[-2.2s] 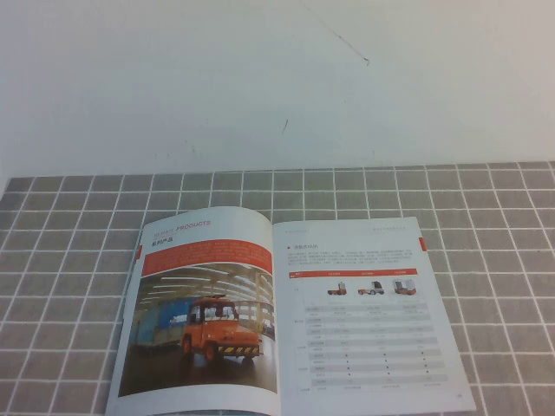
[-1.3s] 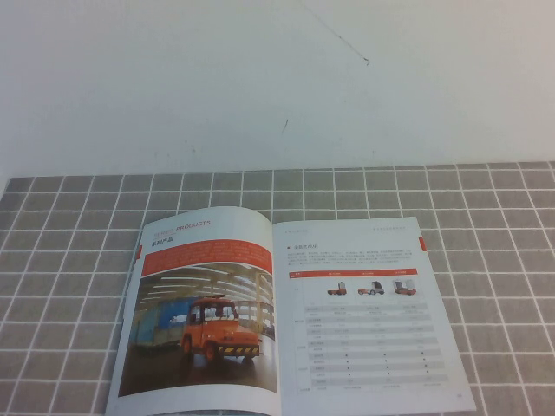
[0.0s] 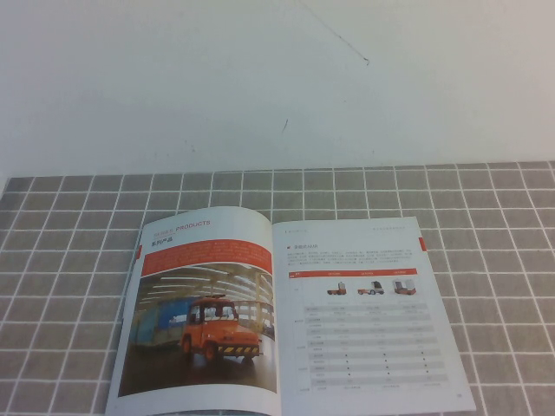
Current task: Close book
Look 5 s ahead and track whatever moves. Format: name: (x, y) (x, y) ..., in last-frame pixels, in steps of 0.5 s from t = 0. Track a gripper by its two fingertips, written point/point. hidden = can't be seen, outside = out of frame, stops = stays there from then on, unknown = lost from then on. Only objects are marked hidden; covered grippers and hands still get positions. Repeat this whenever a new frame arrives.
white brochure with vehicle pictures: (287, 314) (287, 314) (287, 314) (287, 314) (284, 312) (283, 311) (282, 311) (295, 309) (321, 308) (346, 309) (353, 310)
left gripper: outside outside (82, 298)/(82, 318) (125, 302)/(123, 317) (143, 308)/(141, 322) (150, 312)/(148, 325) (147, 316)/(145, 329) (174, 324)/(171, 337) (233, 338)/(230, 350) (283, 303)/(280, 317) (255, 237)/(245, 286)
right gripper: outside outside outside (408, 299)/(422, 326) (406, 317)/(417, 340) (404, 321)/(416, 343) (403, 320)/(415, 343) (403, 319)/(414, 341) (401, 317)/(410, 337) (399, 315)/(407, 334) (410, 313)/(419, 336)

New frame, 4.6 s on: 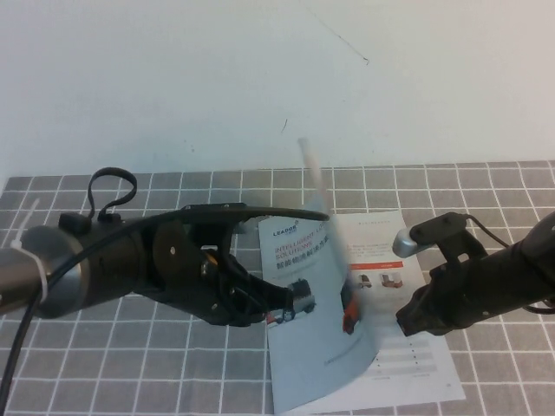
left gripper: (292, 294)/(290, 308) (246, 223)/(234, 280) (200, 153)/(178, 253) (154, 82)/(121, 225) (94, 269)/(88, 329) (62, 383)/(73, 395) (69, 388)/(81, 400) (61, 384)/(73, 397) (53, 380)/(65, 393) outside outside
right gripper: (398, 315)/(406, 334) (413, 313)/(422, 336) (428, 312)/(438, 339) (442, 310)/(454, 341) outside outside outside outside outside outside outside

